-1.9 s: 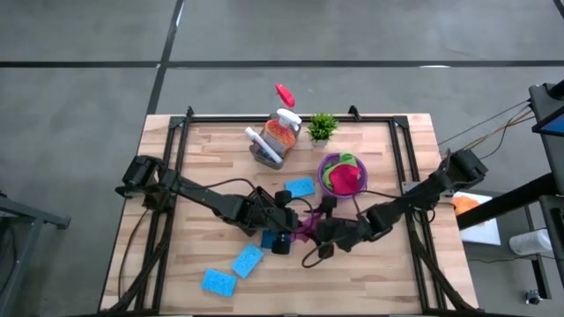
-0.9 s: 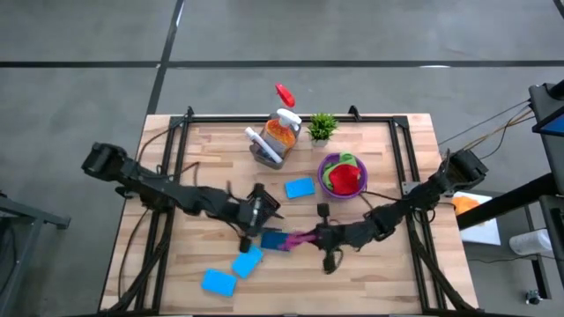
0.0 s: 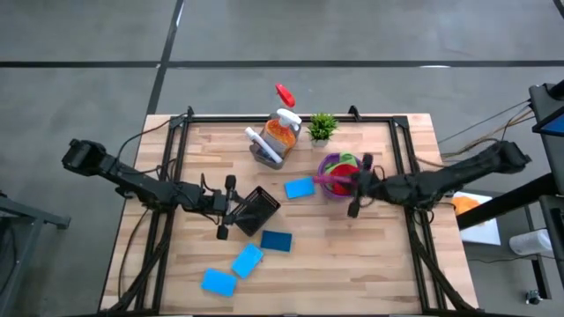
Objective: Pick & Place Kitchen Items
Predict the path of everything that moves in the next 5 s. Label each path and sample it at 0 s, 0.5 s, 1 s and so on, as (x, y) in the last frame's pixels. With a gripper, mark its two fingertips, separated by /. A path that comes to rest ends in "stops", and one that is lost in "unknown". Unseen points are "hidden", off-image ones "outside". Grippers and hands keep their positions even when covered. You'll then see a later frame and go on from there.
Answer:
purple cloth: (330, 180) (336, 176) (342, 172) stops
robot's left gripper: (257, 206)/(255, 216) (257, 205)/(256, 215) (257, 205)/(255, 215) (257, 205)/(255, 215) (257, 205)/(256, 215) (256, 208)/(255, 218) (249, 223)/(248, 232) (239, 241)/(236, 255) (239, 248)/(240, 267) stops
robot's right gripper: (331, 178)/(331, 178) (343, 171)/(343, 171) (341, 180)/(341, 180) (337, 177)/(340, 170) (338, 176)/(345, 162) (319, 190)/(323, 173) (315, 219)/(318, 201) (315, 229)/(317, 211) stops

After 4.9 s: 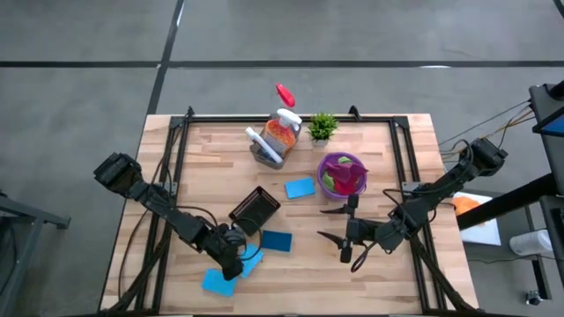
light blue sponge: (247, 261) (245, 261) (243, 262) (247, 239) (250, 212) stops
robot's left gripper: (237, 249)/(242, 265) (235, 251)/(239, 259) (235, 259)/(235, 260) (241, 237)/(241, 237) (243, 205)/(243, 205) (246, 204)/(246, 205) (245, 206)/(247, 210) (249, 205)/(252, 214) (263, 207)/(262, 219) (270, 202)/(269, 214) (262, 199)/(261, 211)
robot's right gripper: (317, 231)/(320, 213) (317, 231)/(320, 213) (317, 231)/(320, 213) (317, 231)/(320, 213) (317, 231)/(320, 213) (317, 231)/(320, 213) (317, 231)/(320, 213) (318, 231)/(320, 213) (311, 233)/(314, 215) (294, 240)/(293, 224) (286, 253)/(283, 238)

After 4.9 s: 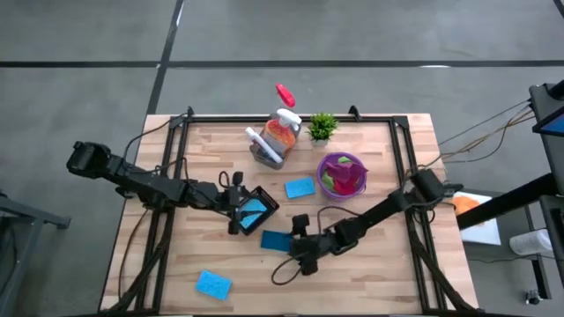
dark blue sponge: (276, 240) (275, 240) (273, 239) (272, 238) (265, 215) (259, 209) (257, 208) (256, 207) (257, 205) (255, 208) (252, 214)
robot's left gripper: (263, 200)/(262, 212) (258, 197)/(257, 209) (257, 197)/(257, 209) (256, 204)/(254, 216) (248, 201)/(245, 214) stops
robot's right gripper: (287, 252)/(285, 237) (283, 251)/(282, 242) (285, 247)/(285, 247) (282, 243)/(282, 243) (273, 221)/(273, 221) (268, 213)/(268, 213) (263, 213)/(263, 213) (265, 214)/(263, 209) (264, 215)/(260, 201) (263, 224)/(258, 210) (259, 222)/(254, 207)

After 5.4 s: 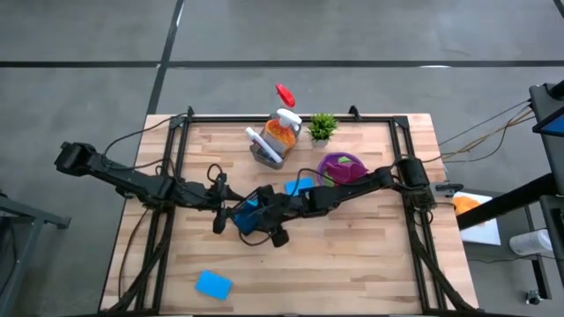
light blue sponge: (251, 212) (251, 212) (251, 212) (251, 212) (252, 211) (252, 208) (253, 205) (254, 198) (255, 191) stops
dark blue sponge: (249, 219) (249, 221) (249, 222) (249, 222) (249, 220) (249, 218) (250, 214) (251, 207) (252, 199) stops
black plastic basket: (254, 210) (254, 210) (254, 210) (254, 210) (254, 209) (254, 207) (254, 203) (256, 196) (258, 189) stops
robot's left gripper: (246, 200)/(246, 211) (246, 200)/(246, 211) (243, 210)/(241, 221) (238, 221)/(236, 233) (239, 200)/(240, 213) (239, 201)/(240, 213) (239, 201)/(240, 214) (239, 201)/(240, 214) (237, 221)/(235, 233) (237, 241)/(232, 256) (219, 258)/(213, 280)
robot's right gripper: (255, 229)/(250, 213) (252, 224)/(248, 208) (257, 244)/(249, 228) (260, 254)/(256, 238) (240, 248)/(240, 248) (239, 238)/(239, 238) (244, 224)/(244, 224) (246, 222)/(246, 221) (246, 266)/(246, 266) (280, 258)/(279, 250) (296, 268)/(293, 247)

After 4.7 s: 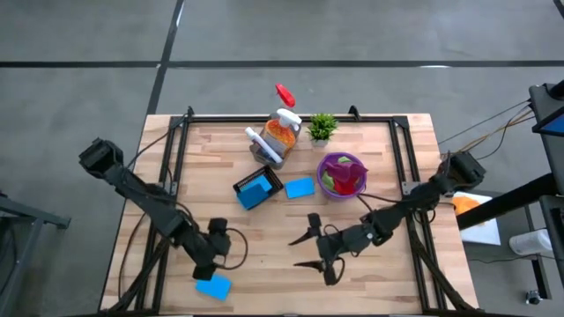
light blue sponge: (213, 284) (213, 284) (215, 281) (235, 271) (252, 205) (254, 196) (256, 188) stops
robot's left gripper: (230, 245)/(224, 266) (216, 263)/(212, 283) (214, 271)/(213, 274) (234, 263)/(234, 263) (248, 202)/(248, 202) (248, 180)/(248, 180) (250, 176)/(254, 183) (265, 165)/(268, 177) (281, 186)/(283, 193) (297, 189)/(297, 189) (299, 184)/(299, 184)
robot's right gripper: (293, 264)/(289, 247) (297, 268)/(294, 247) (297, 266)/(294, 245) (296, 272)/(292, 251) (298, 283)/(293, 261) (301, 284)/(295, 262) (301, 283)/(295, 262) (300, 281)/(295, 260) (297, 272)/(296, 250) (309, 273)/(311, 252) (311, 274)/(313, 254)

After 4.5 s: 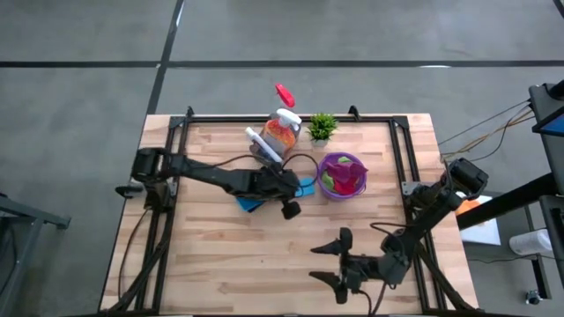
light blue sponge: (300, 188) (299, 188) (299, 192) (300, 207) (300, 225) (300, 228) (300, 228) (300, 228) (300, 228) (299, 228) (288, 230)
robot's left gripper: (297, 189)/(297, 189) (299, 184)/(299, 184) (297, 191)/(297, 191) (298, 206)/(298, 206) (297, 226)/(297, 226) (316, 244)/(316, 245) (285, 229)/(284, 229) (247, 217)/(247, 218) (236, 209)/(236, 209) stops
robot's right gripper: (309, 273)/(311, 252) (311, 274)/(313, 254) (311, 274)/(313, 253) (311, 274)/(313, 253) (311, 274)/(313, 253) (312, 280)/(312, 258) (300, 268)/(299, 248) (295, 241)/(295, 223) (301, 240)/(302, 223) (301, 236)/(302, 220) (293, 237)/(293, 236)

